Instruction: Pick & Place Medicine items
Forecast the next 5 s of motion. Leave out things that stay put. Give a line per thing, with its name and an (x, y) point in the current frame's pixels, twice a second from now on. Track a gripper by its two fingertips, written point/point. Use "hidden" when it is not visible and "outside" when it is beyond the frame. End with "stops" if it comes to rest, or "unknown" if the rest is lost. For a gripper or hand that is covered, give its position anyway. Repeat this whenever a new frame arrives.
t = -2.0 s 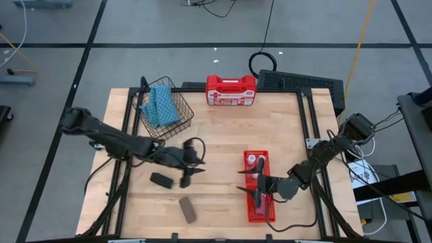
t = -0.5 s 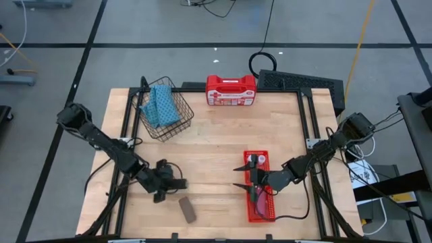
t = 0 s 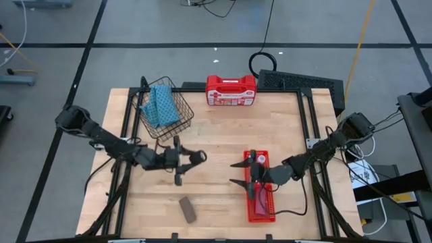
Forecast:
black rectangular case: (197, 157) (205, 156) (213, 155) (214, 155) (215, 155) (233, 169) (255, 186) (255, 192) (256, 199) (255, 205) (254, 204)
robot's left gripper: (200, 155)/(201, 165) (212, 151)/(213, 160) (220, 149)/(221, 158) (220, 153)/(221, 161) (219, 154)/(220, 162) (219, 158)/(219, 168) (218, 156)/(219, 166) (218, 153)/(219, 163) stops
robot's right gripper: (229, 179)/(230, 167) (222, 161)/(225, 149) (212, 163)/(215, 150) (212, 158)/(215, 147) (213, 155)/(214, 150) (224, 160)/(224, 157) (253, 182)/(253, 180) (254, 203)/(254, 201) (256, 203)/(256, 202) (252, 202)/(254, 199) (252, 202)/(254, 198)

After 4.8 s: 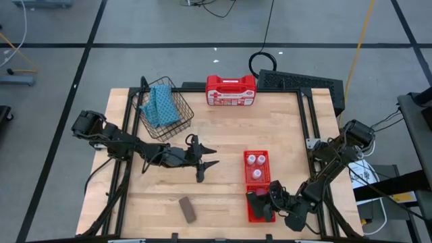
grey-brown rectangular case: (188, 210) (188, 210) (188, 210) (188, 210) (188, 210) (190, 204) (196, 190) (204, 176) (209, 175) stops
robot's left gripper: (218, 152)/(219, 161) (218, 152)/(219, 161) (217, 152)/(219, 162) (217, 152)/(219, 162) (199, 188)/(195, 198) (186, 208)/(180, 217) (192, 206)/(188, 212) (201, 170)/(202, 177) (206, 172)/(205, 185) (208, 164)/(206, 179) (211, 166)/(209, 181)
robot's right gripper: (252, 202)/(254, 198) (251, 203)/(254, 197) (253, 204)/(255, 197) (249, 201)/(250, 192) (242, 189)/(243, 178) (237, 174)/(239, 164) stops

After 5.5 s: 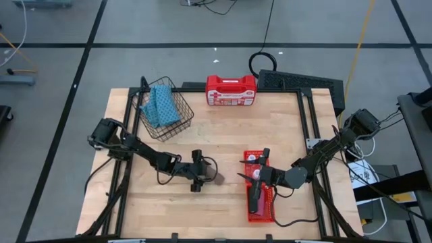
grey-brown rectangular case: (213, 175) (215, 171) (216, 167) (217, 164) (218, 164) (218, 164) (218, 165) (236, 177) (248, 188) (257, 198) (262, 203)
robot's left gripper: (212, 165)/(211, 179) (213, 174)/(213, 176) (213, 168)/(213, 171) (211, 161)/(212, 163) (211, 166)/(212, 169) (211, 166)/(212, 169) (210, 160)/(210, 163) (214, 164)/(213, 168) (212, 144)/(212, 148) (212, 139)/(213, 143) (212, 140)/(213, 144)
robot's right gripper: (237, 172)/(240, 162) (237, 172)/(240, 161) (235, 169)/(237, 159) (219, 172)/(221, 157) (215, 170)/(216, 157) (216, 168)/(216, 162) (222, 169)/(222, 167) (243, 182)/(244, 180) (261, 194)/(263, 193) (260, 202)/(263, 200) (257, 202)/(263, 199)

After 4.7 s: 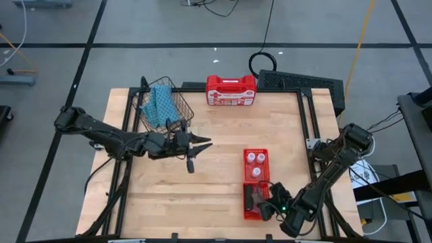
robot's left gripper: (212, 139)/(213, 143) (212, 140)/(213, 144) (198, 138)/(199, 142) (173, 135)/(174, 138) (163, 132)/(163, 135) (158, 130)/(159, 134) (163, 135)/(164, 139) stops
robot's right gripper: (257, 203)/(262, 200) (257, 200)/(262, 196) (261, 181)/(264, 172) (257, 155)/(260, 146) (265, 144)/(264, 134) (274, 135)/(274, 126) (270, 138)/(271, 129) stops

